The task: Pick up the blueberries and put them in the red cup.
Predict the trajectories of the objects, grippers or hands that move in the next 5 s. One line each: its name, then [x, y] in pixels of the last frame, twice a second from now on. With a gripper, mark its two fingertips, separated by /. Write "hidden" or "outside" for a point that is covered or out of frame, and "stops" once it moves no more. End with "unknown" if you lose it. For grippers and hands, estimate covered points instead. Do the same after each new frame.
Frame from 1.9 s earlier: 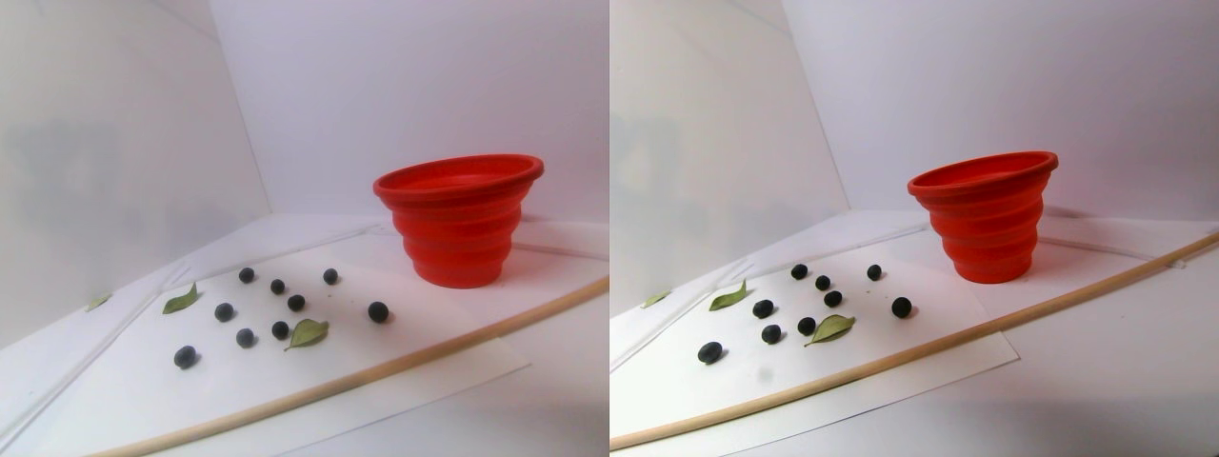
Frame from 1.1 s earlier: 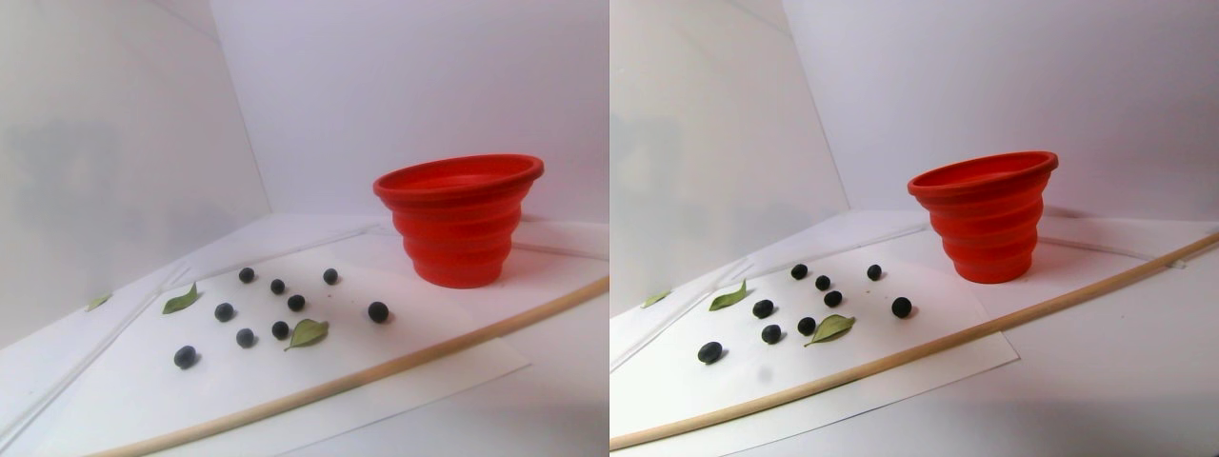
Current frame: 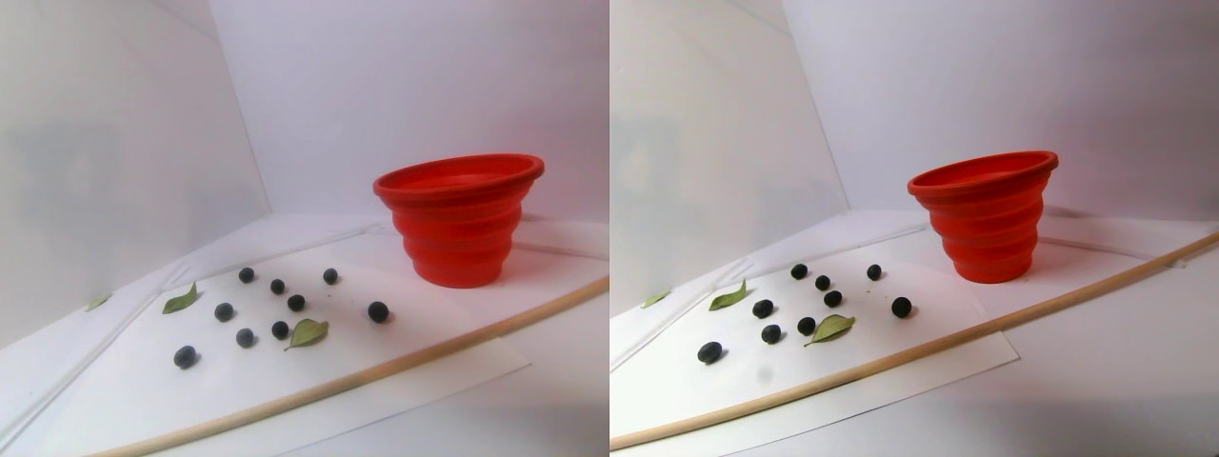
black gripper with pink fingertips: outside outside outside outside [270, 27]/[318, 25] [276, 78]/[324, 76] [285, 128]/[330, 124] [288, 147]/[331, 143] [290, 169]/[330, 163] [291, 198]/[331, 189] [293, 222]/[331, 209]

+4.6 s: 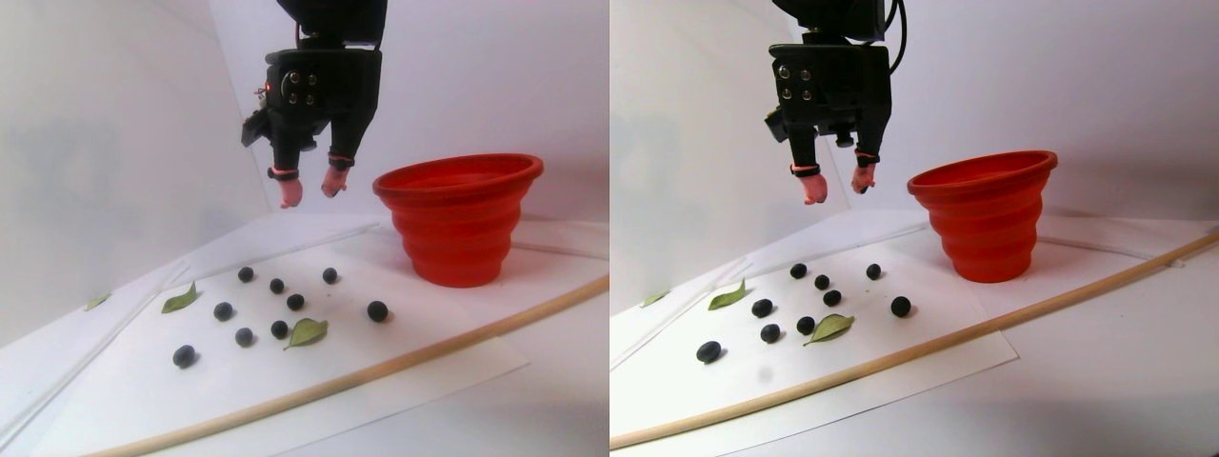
black gripper with pink fingertips: [291, 204]/[331, 194] [293, 227]/[331, 213] [305, 244]/[341, 229] [312, 254]/[345, 239] [312, 263]/[345, 247] [312, 272]/[345, 255] [312, 278]/[344, 260] stops

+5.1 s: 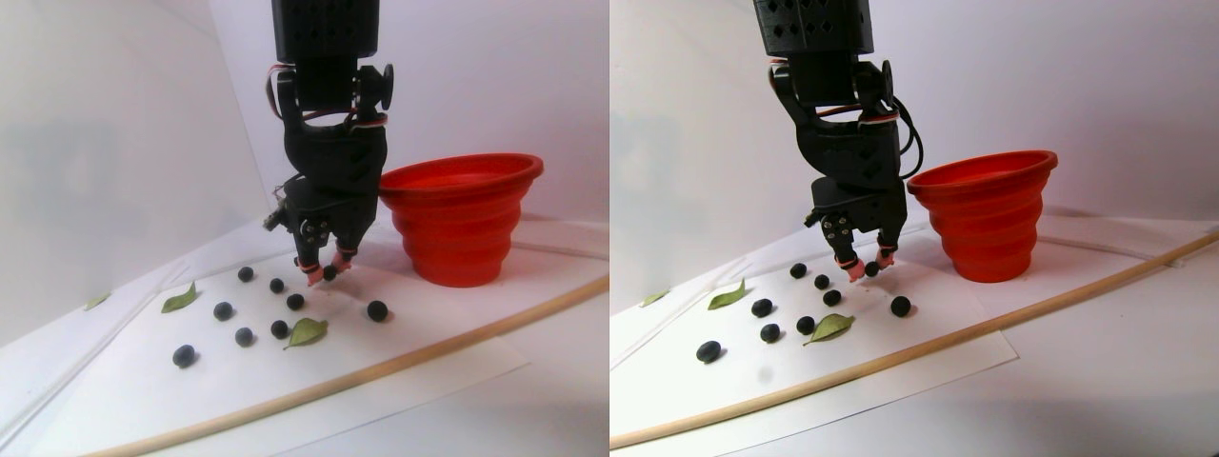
blueberry: [329, 272] [323, 251] [321, 227] [321, 194] [342, 166] [376, 148] [400, 139] hidden hidden hidden hidden
black gripper with pink fingertips: [316, 280]/[339, 267] [312, 258]/[335, 247] [309, 233]/[333, 222] [309, 201]/[334, 190] [327, 174]/[354, 162] [360, 158]/[387, 146] [386, 150]/[416, 138] [403, 156]/[437, 142] [397, 156]/[432, 142] [356, 147]/[389, 136] [311, 150]/[343, 141]

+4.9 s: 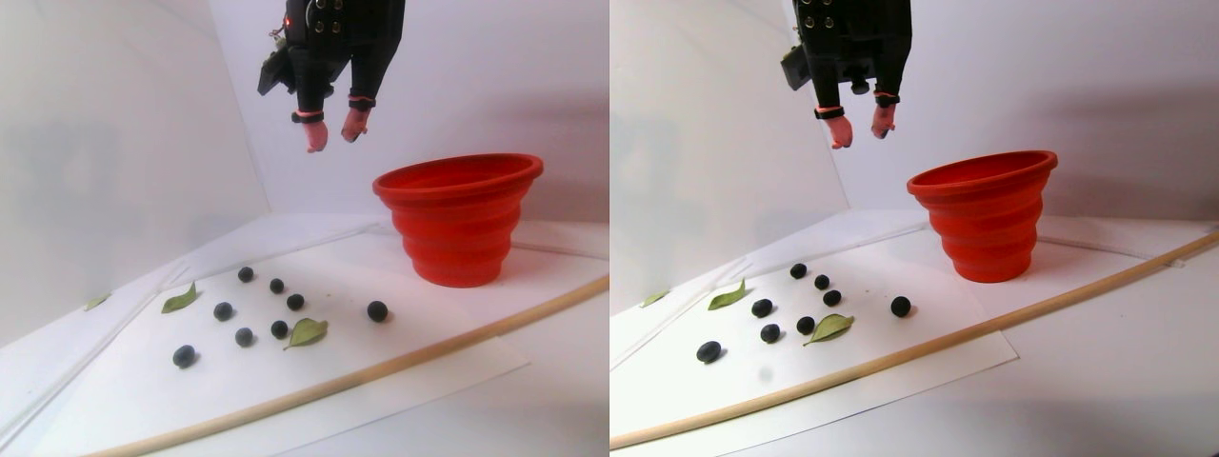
black gripper with pink fingertips: [318, 149]/[350, 139] [282, 156]/[314, 147] [269, 187]/[303, 177] [261, 208]/[295, 198] [263, 237]/[295, 223] [265, 264]/[298, 248] [273, 280]/[307, 261] [274, 291]/[307, 270] [276, 301]/[307, 281] [278, 307]/[309, 286] [279, 310]/[309, 290]

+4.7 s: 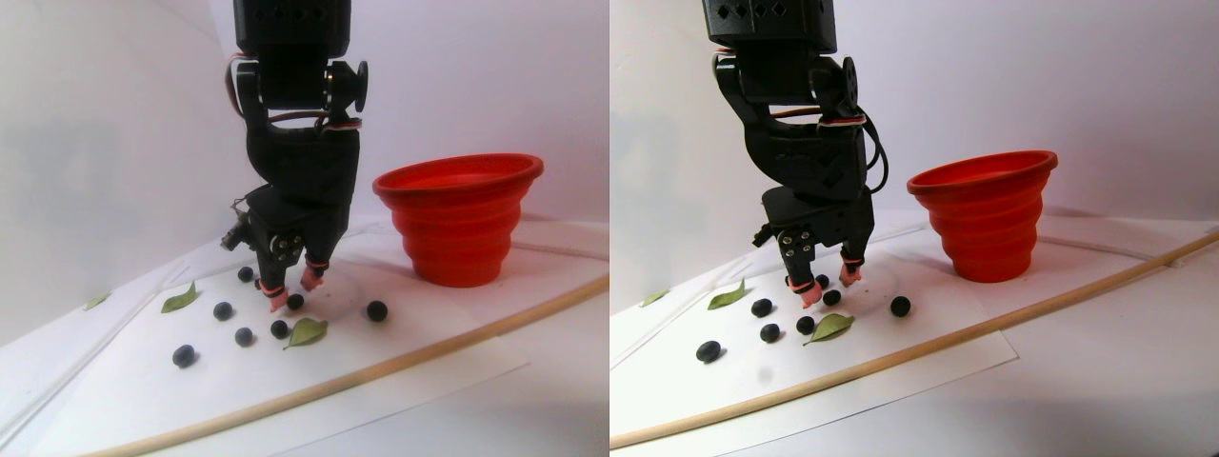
blueberry: [295, 303] [295, 303] [298, 301] [299, 301] [300, 284] [303, 264] [306, 244] [309, 225] [316, 204] [335, 184] [354, 164]
black gripper with pink fingertips: [278, 307]/[309, 286] [280, 313]/[309, 294] [285, 313]/[309, 295] [286, 312]/[309, 295] [287, 296]/[310, 279] [289, 275]/[312, 258] [291, 254]/[315, 238] [293, 232]/[318, 217] [301, 213]/[328, 198] [320, 192]/[346, 178] [339, 171]/[364, 158]

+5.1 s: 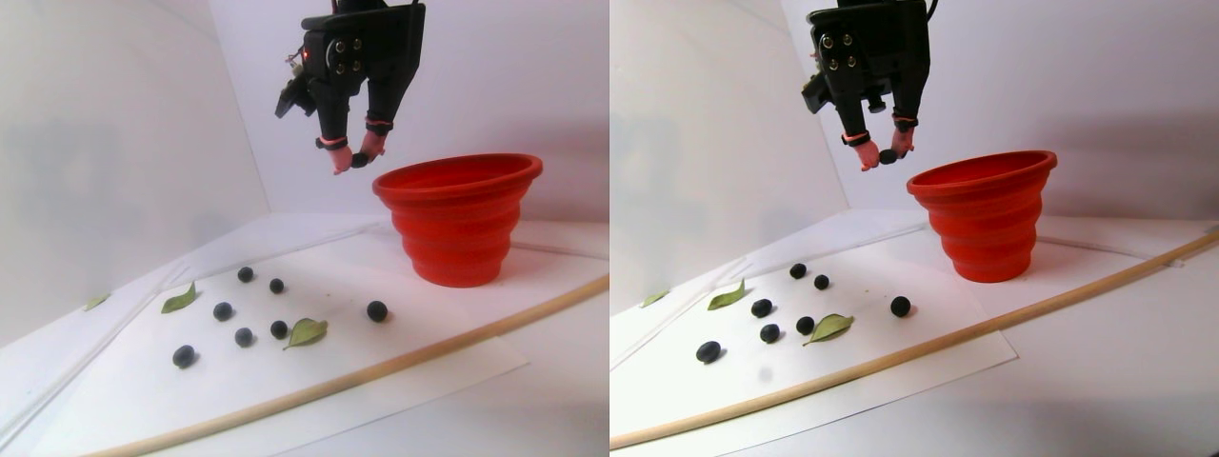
black gripper with pink fingertips: [343, 169]/[369, 154] [370, 164]/[399, 149] [392, 156]/[425, 142] [384, 147]/[420, 132] [349, 146]/[388, 133] [332, 173]/[371, 160] [320, 206]/[358, 192] [324, 242]/[358, 225] [326, 265]/[360, 244] [328, 289]/[360, 267] [332, 302]/[362, 278]

